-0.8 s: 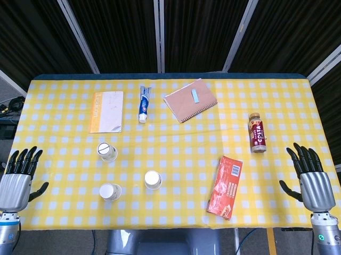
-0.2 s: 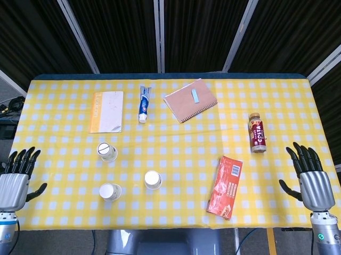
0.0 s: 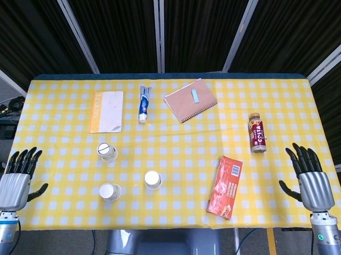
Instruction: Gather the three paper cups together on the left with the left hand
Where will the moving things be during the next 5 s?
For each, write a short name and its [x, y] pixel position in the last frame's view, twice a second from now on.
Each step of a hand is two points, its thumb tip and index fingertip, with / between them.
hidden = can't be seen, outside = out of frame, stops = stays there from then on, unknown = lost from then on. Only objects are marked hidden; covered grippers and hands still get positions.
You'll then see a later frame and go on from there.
white paper cup: [110, 192] [110, 192] [110, 192] [112, 191] [113, 191] [103, 180] [90, 166] [83, 154] [87, 150] [91, 150] [95, 150]
left robot hand: [47, 184]/[42, 151] [56, 188]/[57, 155] [82, 194]/[92, 167] [101, 195]/[114, 173] [105, 196]/[116, 178] [95, 186]/[103, 168] [82, 172]/[89, 154] [76, 160]/[81, 142] [81, 155]/[86, 138] [85, 158]/[92, 134] [91, 162]/[99, 132]

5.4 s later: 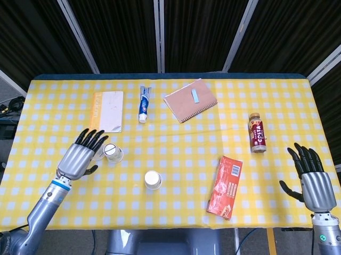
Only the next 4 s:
white paper cup: [153, 180] [153, 180] [153, 180] [151, 182] [142, 174] [106, 150] [97, 147] [95, 146] [94, 144]
left robot hand: [97, 166]/[108, 137] [123, 182]/[141, 159] [137, 185]/[156, 164] [144, 186]/[158, 171] [134, 178]/[145, 163] [97, 157]/[106, 138] [89, 153]/[96, 134] [87, 152]/[95, 133] [87, 152]/[97, 122]
right robot hand: [280, 181]/[288, 148] [283, 180]/[293, 147] [287, 180]/[298, 146] [289, 180]/[302, 146] [289, 180]/[301, 146] [286, 181]/[297, 147] stops

